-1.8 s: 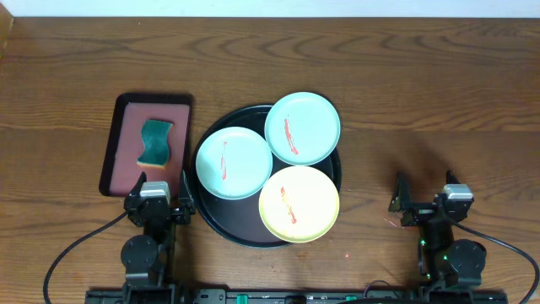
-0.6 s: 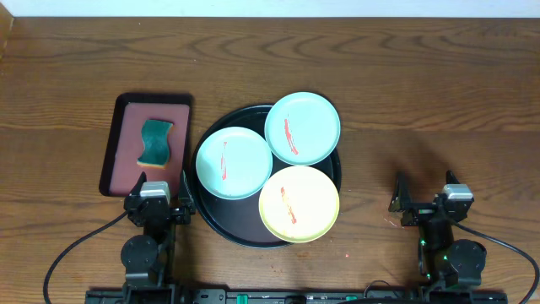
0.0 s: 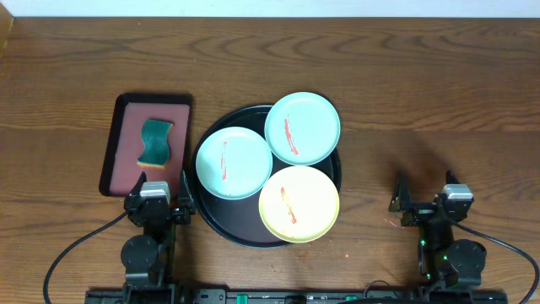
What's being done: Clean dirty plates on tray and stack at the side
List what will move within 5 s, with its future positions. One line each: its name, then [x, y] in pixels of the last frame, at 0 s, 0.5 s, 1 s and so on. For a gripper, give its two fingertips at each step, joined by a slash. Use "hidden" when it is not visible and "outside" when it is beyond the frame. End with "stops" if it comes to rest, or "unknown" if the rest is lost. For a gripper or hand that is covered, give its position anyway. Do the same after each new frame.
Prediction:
robot's left gripper: [151, 173]/[186, 173] [151, 173]/[186, 173] [155, 177]/[189, 177] [146, 145]/[182, 145] [144, 132]/[180, 133] [147, 121]/[181, 119] [143, 122]/[177, 119] [127, 130]/[162, 123] [137, 140]/[169, 133] stops
robot's right gripper: [400, 173]/[445, 173] [400, 173]/[445, 173] [403, 170]/[449, 170] [410, 159]/[458, 159] [399, 127]/[445, 125] [389, 107]/[432, 108] [319, 116]/[344, 115] [270, 141]/[287, 140] [266, 160]/[276, 159] [267, 163]/[272, 162] [268, 160]/[268, 160]

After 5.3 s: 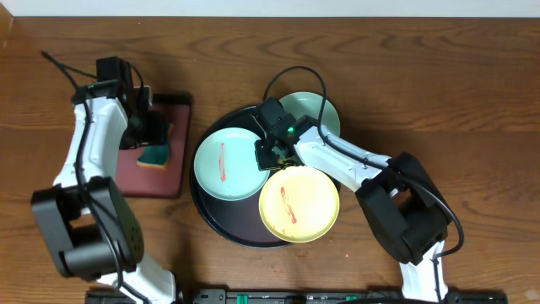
green and yellow sponge: [155, 144] [155, 144] [154, 144] [154, 144] [155, 145] [155, 145] [155, 144] [169, 134] [194, 146] [221, 162] [230, 160]
robot's left gripper: [140, 140]/[167, 138] [151, 147]/[172, 146] [159, 148]/[161, 148] [147, 143]/[169, 142] [149, 139]/[166, 138] [150, 144]/[168, 144] [159, 145]/[161, 145] [167, 131]/[169, 130] [210, 159]/[212, 158] [222, 163]/[224, 163] [241, 161]/[243, 161]

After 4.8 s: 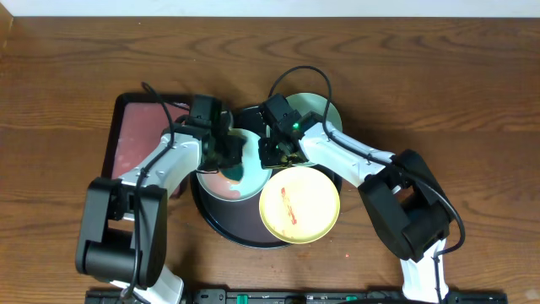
green and yellow sponge: [233, 159] [224, 163] [235, 165] [212, 152] [190, 138] [158, 140] [153, 141] stops
light blue plate: [235, 165] [234, 165] [233, 166] [233, 166] [233, 166] [239, 149] [239, 129] [241, 120] [275, 117] [355, 110] [399, 128]
robot's left gripper: [239, 161]/[241, 161] [223, 166]/[225, 165] [240, 169]/[242, 169] [225, 152]/[227, 152] [192, 132]/[194, 132] [154, 140]/[156, 139] [147, 141]/[149, 140] stops
robot's right gripper: [269, 161]/[269, 161] [269, 161]/[269, 161] [269, 161]/[269, 161] [269, 161]/[269, 161] [268, 161]/[268, 161] [274, 135]/[274, 135] [272, 124]/[272, 124] [271, 112]/[271, 112] [271, 129]/[271, 129] [367, 87]/[367, 87] [445, 142]/[445, 142]

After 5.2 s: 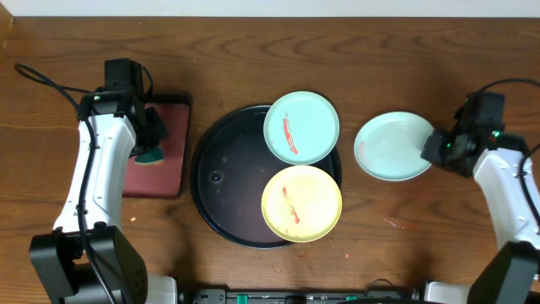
green and yellow sponge: [152, 142] [151, 143] [144, 139] [143, 139] [143, 139] [157, 140] [204, 162] [233, 187] [242, 188] [240, 188] [246, 189]
light blue plate: [395, 146] [389, 153] stops
yellow plate: [301, 203] [301, 203] [301, 203] [301, 210] [267, 190] [249, 192] stops
robot's left gripper: [147, 141]/[149, 140] [147, 140]/[149, 139] [140, 136]/[143, 135] [141, 137]/[143, 136] [141, 137]/[144, 136] [151, 136]/[154, 135] [206, 164]/[208, 163] [233, 193]/[234, 192] [250, 191]/[252, 191] [235, 194]/[237, 193] [259, 187]/[261, 187]
robot's right gripper: [435, 154]/[435, 154] [412, 165]/[423, 171] [345, 181]/[360, 181] [335, 201]/[338, 200] [314, 178]/[314, 178] [284, 184]/[284, 184] stops

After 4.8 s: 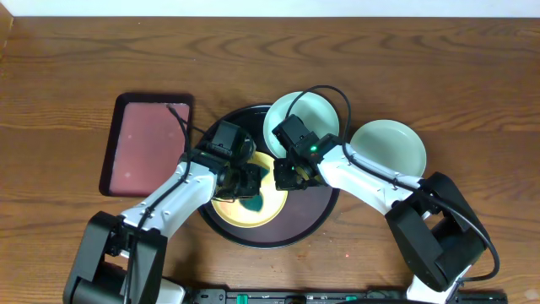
green and yellow sponge: [252, 188] [234, 189] [252, 189] [248, 185] [244, 181] [199, 151] [163, 148] [157, 150] stops
yellow plate: [249, 189] [247, 190] [248, 191] [248, 191] [247, 191] [246, 189] [249, 172] [261, 144] [267, 137] [245, 167] [274, 143]
robot's left gripper: [257, 191]/[259, 191] [230, 193]/[232, 192] [257, 193]/[259, 193] [231, 195]/[232, 195] [254, 186]/[256, 185] [196, 148]/[198, 148] [153, 148]/[155, 147] stops
robot's right gripper: [284, 182]/[284, 182] [283, 182]/[283, 182] [283, 182]/[283, 182] [283, 183]/[283, 183] [283, 182]/[283, 182] [282, 182]/[282, 182] [281, 155]/[281, 155] [286, 142]/[286, 142] [288, 139]/[288, 139] [272, 152]/[272, 152] [299, 129]/[299, 129]

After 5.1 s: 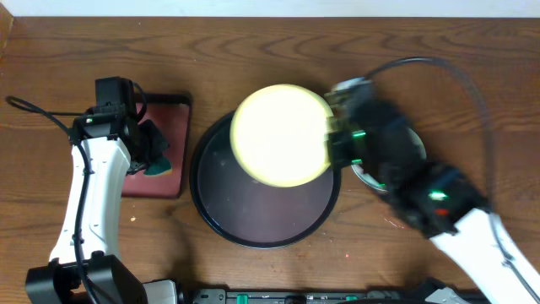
light blue plate: hidden [297, 125] [297, 125] [297, 125] [297, 125] [297, 125] [296, 125] [294, 126] [287, 130] [276, 150] [268, 157]
yellow plate: [283, 135] [406, 130] [394, 142] [388, 154] stops
robot's right gripper: [332, 121]/[332, 121] [450, 139]/[450, 139] [432, 149]/[432, 149] [424, 149]/[435, 154] [396, 123]/[417, 128] [342, 94]/[367, 93] [329, 108]/[342, 106] [328, 114]/[335, 114] [321, 119]/[321, 119] [312, 145]/[312, 145] [298, 146]/[306, 146]

